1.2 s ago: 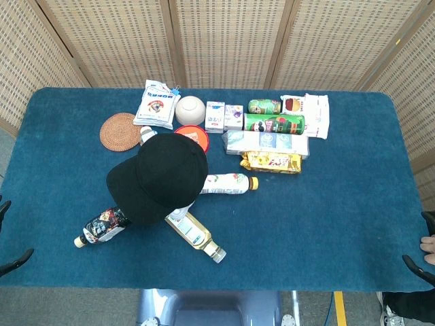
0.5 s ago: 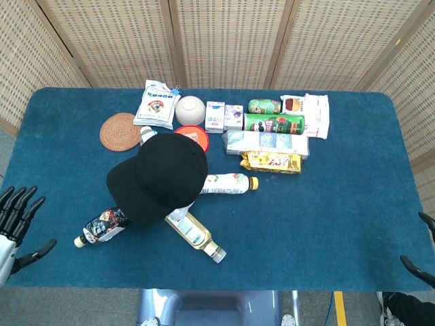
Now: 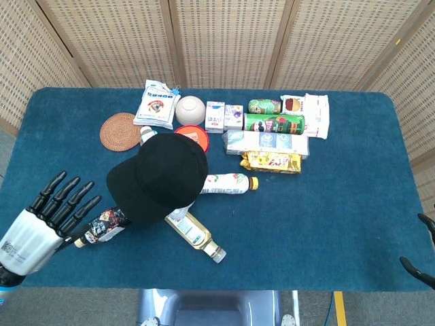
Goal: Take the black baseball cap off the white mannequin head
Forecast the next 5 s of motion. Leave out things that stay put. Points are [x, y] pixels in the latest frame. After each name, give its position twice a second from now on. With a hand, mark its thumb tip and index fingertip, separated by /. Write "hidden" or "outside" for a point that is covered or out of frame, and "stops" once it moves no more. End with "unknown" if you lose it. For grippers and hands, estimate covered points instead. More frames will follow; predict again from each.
black baseball cap: [159, 177] [159, 177] [160, 177] [171, 178] [175, 169] [133, 123] [80, 100] [101, 114] [109, 128] [112, 141] [109, 143]
left robot hand: [88, 228]/[101, 197] [114, 211]/[131, 187] [130, 208]/[143, 199] [134, 203]/[145, 196] [127, 191]/[136, 181] [81, 156]/[83, 141] [48, 139]/[42, 127] [74, 147]/[68, 135] [88, 157]/[81, 132] [94, 170]/[86, 128] [86, 181]/[76, 132]
right robot hand: [400, 258]/[418, 215] [400, 258]/[418, 214] [401, 257]/[419, 213] [399, 257]/[416, 213] [397, 258]/[413, 214] [393, 260]/[407, 215] [384, 263]/[394, 218] stops

